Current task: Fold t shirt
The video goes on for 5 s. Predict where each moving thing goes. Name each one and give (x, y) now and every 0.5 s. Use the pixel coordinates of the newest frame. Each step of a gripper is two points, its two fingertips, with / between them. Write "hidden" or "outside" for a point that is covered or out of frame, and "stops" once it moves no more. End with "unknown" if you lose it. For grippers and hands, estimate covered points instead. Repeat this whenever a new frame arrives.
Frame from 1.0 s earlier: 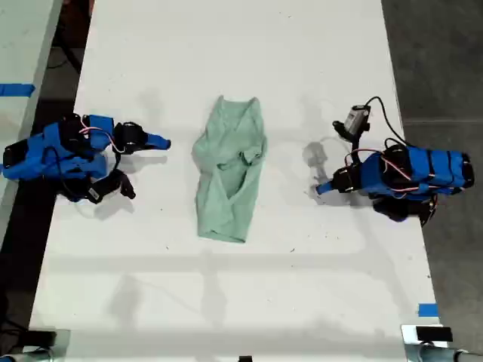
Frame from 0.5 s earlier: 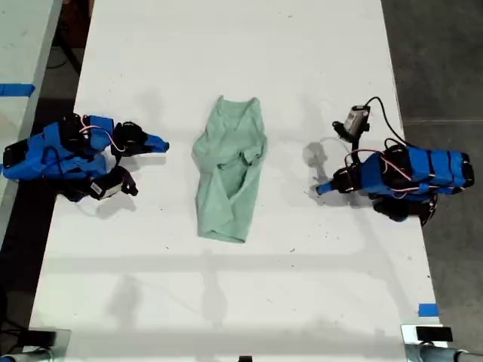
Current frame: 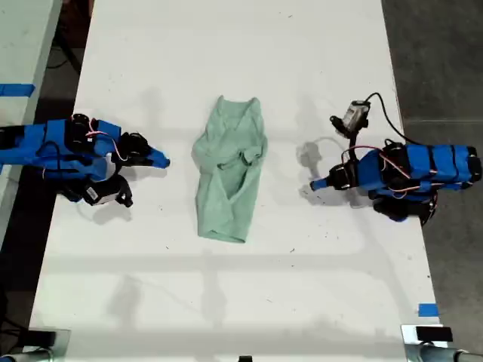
mint green t-shirt: (229, 168) (229, 168) (229, 168) (228, 169) (227, 170) (226, 170) (223, 195) (224, 181) (225, 168) (226, 164) (226, 164)
robot's left gripper: (168, 164)/(168, 164) (206, 213)/(220, 217) (204, 222)/(219, 227) (206, 221)/(220, 225) (202, 217)/(216, 221) (198, 223)/(201, 224) (195, 246)/(195, 246) (209, 188)/(209, 188) (195, 125)/(215, 130) (171, 101)/(193, 101) (163, 180)/(164, 180)
robot's right gripper: (313, 187)/(313, 187) (264, 211)/(256, 215) (252, 219)/(242, 225) (244, 228)/(232, 237) (245, 228)/(244, 229) (248, 228)/(246, 229) (251, 250)/(250, 251) (238, 188)/(237, 189) (262, 129)/(245, 134) (291, 127)/(281, 129) (330, 198)/(329, 198)

